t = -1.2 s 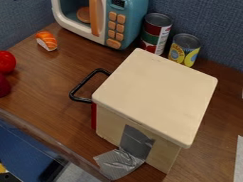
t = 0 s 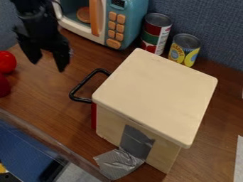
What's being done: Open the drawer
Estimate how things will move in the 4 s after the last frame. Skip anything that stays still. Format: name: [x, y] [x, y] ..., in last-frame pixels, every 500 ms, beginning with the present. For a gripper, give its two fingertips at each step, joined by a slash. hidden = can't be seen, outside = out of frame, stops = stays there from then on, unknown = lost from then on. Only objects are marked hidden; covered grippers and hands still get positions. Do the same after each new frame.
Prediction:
wooden drawer with red front and black handle: [144, 109] [144, 109] [144, 109] [144, 109] [144, 109] [128, 102] [109, 93] [106, 92] [103, 90]
black robot gripper: [35, 64]/[61, 72] [60, 67]/[86, 71] [66, 78]/[92, 82] [66, 87]/[92, 93] [65, 93]/[86, 97] [59, 86]/[69, 88] [43, 79]/[51, 81] [37, 73]/[53, 74] [31, 67]/[55, 67]

